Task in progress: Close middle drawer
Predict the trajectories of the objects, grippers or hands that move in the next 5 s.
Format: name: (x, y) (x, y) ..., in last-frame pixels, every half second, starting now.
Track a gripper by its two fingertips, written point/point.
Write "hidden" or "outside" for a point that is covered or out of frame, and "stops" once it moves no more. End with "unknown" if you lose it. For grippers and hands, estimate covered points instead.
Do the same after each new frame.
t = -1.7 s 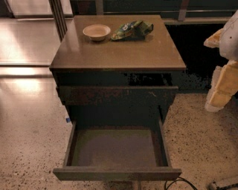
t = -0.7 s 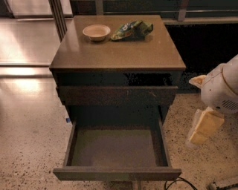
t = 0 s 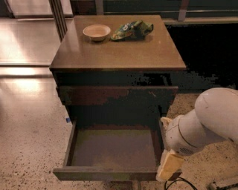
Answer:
robot gripper: (161, 119)/(160, 179) (162, 126)/(159, 185) (157, 138)/(153, 189) (150, 152)/(147, 187) (146, 166)/(143, 177) (143, 174)/(143, 177) (141, 178)/(141, 181) (137, 181)/(137, 184) (134, 185)/(134, 188) (132, 186)/(131, 189) (129, 182)/(128, 185)

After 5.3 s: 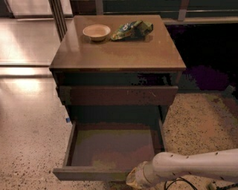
dark middle drawer: (117, 149) (117, 146) (117, 142) (117, 139) (117, 135) (117, 128) (117, 127) (117, 123) (117, 119) (117, 115) (117, 114)
robot gripper: (127, 180)/(127, 183) (126, 172)/(126, 175) (126, 167)/(125, 170) (126, 162)/(125, 165) (126, 158)/(125, 161) (125, 149)/(125, 152) (124, 147)/(124, 150) (123, 142)/(123, 145) (123, 137)/(123, 140) (125, 127)/(125, 130) (127, 122)/(126, 124)

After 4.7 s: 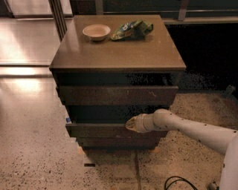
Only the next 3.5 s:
dark middle drawer: (117, 114) (117, 114) (117, 114) (117, 114) (117, 114) (117, 114) (117, 111) (117, 107)
robot gripper: (126, 124)/(126, 127) (127, 120)/(127, 123) (126, 120)/(125, 122) (125, 125)/(124, 127) (125, 130)/(125, 132) (126, 134)/(126, 136) (128, 130)/(128, 133) (129, 124)/(129, 127)

